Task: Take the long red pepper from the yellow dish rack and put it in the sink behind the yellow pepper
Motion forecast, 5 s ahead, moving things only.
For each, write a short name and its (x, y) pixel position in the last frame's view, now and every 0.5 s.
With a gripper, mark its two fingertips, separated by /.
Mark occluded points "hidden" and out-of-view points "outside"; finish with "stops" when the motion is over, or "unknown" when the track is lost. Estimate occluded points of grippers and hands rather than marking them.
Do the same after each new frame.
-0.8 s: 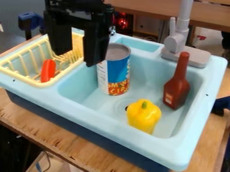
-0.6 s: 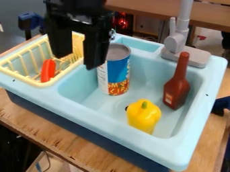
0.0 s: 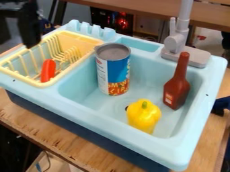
long red pepper: (48, 74) (48, 74) (48, 74) (48, 74) (49, 74) (50, 67) (43, 41) (47, 28) (73, 44) (100, 60) (126, 76)
black robot gripper: (2, 42)/(32, 47) (1, 49)/(31, 51) (11, 60)/(41, 59) (26, 72)/(55, 70) (36, 79)/(59, 75) (41, 72)/(59, 69) (32, 45)/(52, 45) (37, 34)/(58, 31) (63, 48)/(82, 48) (88, 62)/(106, 65) (114, 75)/(130, 81)

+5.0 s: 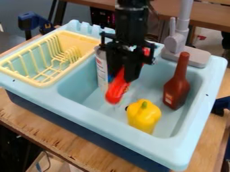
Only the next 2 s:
long red pepper: (126, 76) (126, 88) (126, 100) (127, 102) (128, 103)
black robot gripper: (114, 75)/(130, 81) (114, 88)/(129, 94) (114, 100)/(129, 107) (110, 91)/(130, 101) (107, 82)/(132, 96)

